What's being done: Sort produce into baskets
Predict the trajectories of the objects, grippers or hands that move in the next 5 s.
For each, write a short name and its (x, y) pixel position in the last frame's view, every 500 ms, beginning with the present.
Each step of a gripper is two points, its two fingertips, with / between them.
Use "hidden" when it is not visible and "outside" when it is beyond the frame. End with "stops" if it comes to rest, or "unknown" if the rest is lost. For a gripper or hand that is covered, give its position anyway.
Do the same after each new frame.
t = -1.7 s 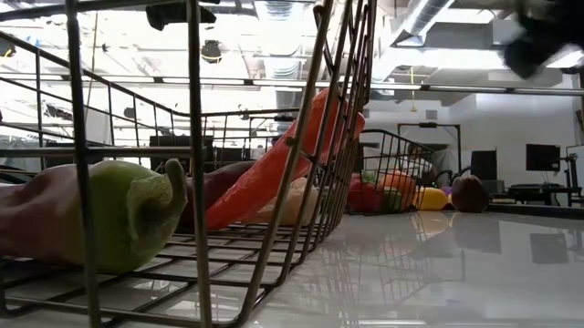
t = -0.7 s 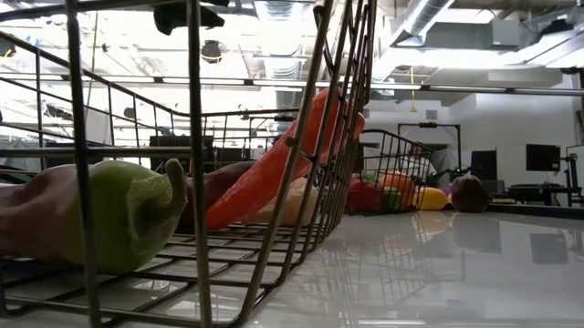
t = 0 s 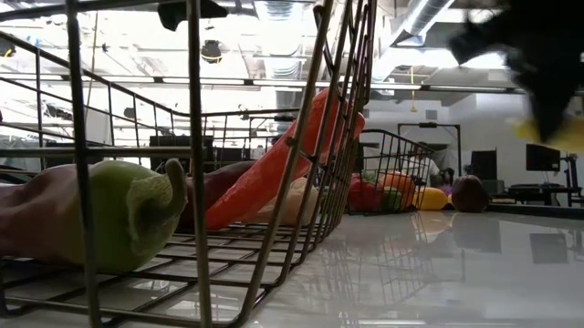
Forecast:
yellow corn cob: (558, 134) (393, 142) (228, 150) (166, 155) (171, 157) stops
dark red apple: (469, 194) (469, 194) (469, 194) (469, 194) (469, 194) (469, 194) (469, 194) (469, 194) (469, 194) (477, 196) (443, 144)
robot's left gripper: (228, 15)/outside (229, 11)/outside (229, 11)/outside (229, 2)/outside (228, 4)/outside (227, 8)/outside stops
robot's right gripper: (551, 143)/(547, 139) outside outside (387, 56)/(391, 64) (466, 156)/(468, 149) (471, 167)/(477, 154) (455, 179)/(465, 166) (458, 182)/(473, 171) (450, 191)/(466, 180) (466, 191)/(478, 183) (456, 160)/(467, 152)

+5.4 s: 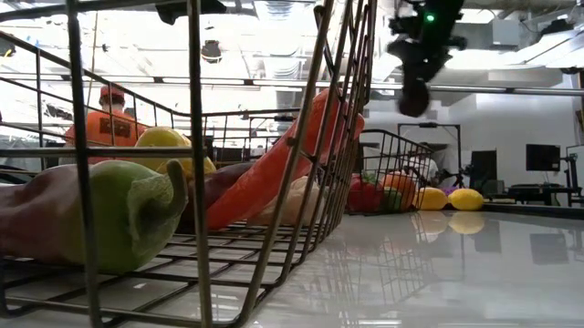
dark red apple: (413, 98) (374, 163) (364, 188) (362, 188) (358, 189) (355, 189) (351, 189) (349, 189) hidden hidden hidden
yellow lemon: (465, 200) (465, 200) (465, 200) (465, 200) (467, 200) (476, 200) (485, 200) stops
red strawberry: (365, 195) (364, 196) (363, 196) (362, 196) (360, 196) (357, 196) (354, 196) (349, 195) (353, 196) stops
robot's right gripper: (407, 94)/(422, 88) (373, 126)/(388, 125) (413, 137)/(435, 134) (427, 164)/(451, 162) (430, 181)/(453, 177) (433, 199)/(455, 196) (442, 201)/(464, 196) (419, 199)/(441, 199) (437, 198)/(459, 198) (447, 190)/(468, 184) (455, 193)/(477, 185)

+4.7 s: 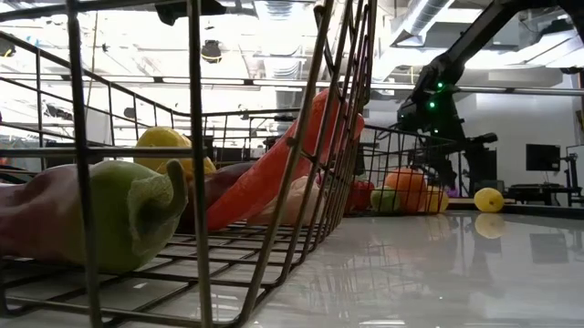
yellow lemon: (488, 200) (491, 200) (493, 200) (497, 200) (501, 201) (493, 201) (484, 200) (471, 188) (435, 157) (389, 128) (376, 136)
robot's right gripper: (455, 189)/(477, 181) (460, 199)/(481, 189) (472, 193)/(492, 184) (483, 188)/(497, 178) (493, 187)/(505, 177) (507, 198)/(512, 188) (490, 208)/(500, 197) (483, 199)/(490, 188) (447, 161)/(456, 152) (389, 127)/(395, 122) (371, 127)/(379, 121)

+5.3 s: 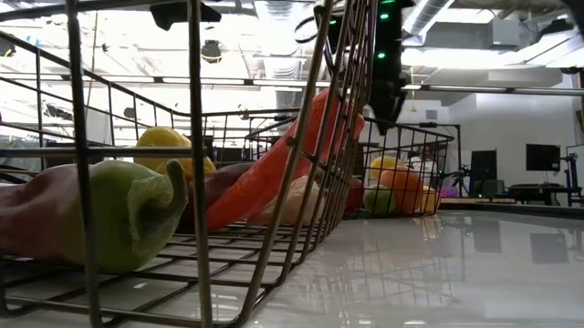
golden yellow lemon: (424, 200) (424, 200) (424, 200) (424, 200) (424, 200) (424, 200) (428, 200) (432, 201) (431, 192) (402, 133) (368, 144)
green lime: (380, 200) (380, 200) (379, 200) (375, 198) (362, 200) (359, 200) stops
robot's left gripper: (222, 18)/(223, 1) outside outside (218, 3)/outside (217, 4)/outside (217, 5)/outside (216, 8)/outside (216, 8)/outside (216, 7)/outside (217, 7)/outside outside
robot's right gripper: (385, 135)/(392, 128) (414, 138)/(430, 138) (414, 182)/(431, 185) (410, 182)/(426, 184) (408, 155)/(422, 156) (418, 165)/(437, 165) (412, 184)/(429, 184) (414, 197)/(431, 197) (431, 202)/(441, 201) (401, 134)/(412, 138) (381, 106)/(389, 116)

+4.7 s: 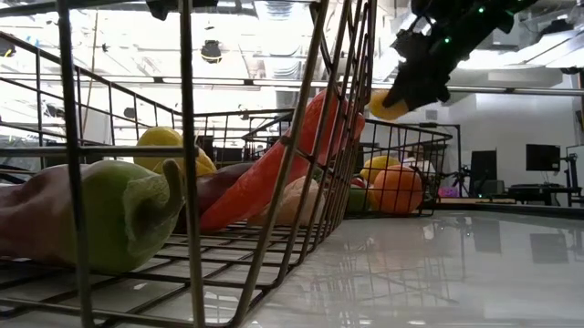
golden yellow lemon: (388, 105) (354, 169) (355, 194) stops
green lime: (355, 200) (358, 200) (370, 200) stops
robot's left gripper: (218, 3)/outside outside outside (158, 20)/outside (148, 33)/(138, 6) (153, 65)/(139, 44) (152, 82)/(139, 65) stops
robot's right gripper: (385, 108)/(394, 116) (397, 111)/(405, 118) (434, 64)/(436, 83) (463, 52)/(461, 74) (460, 73)/(455, 94) (457, 103)/(456, 122) stops

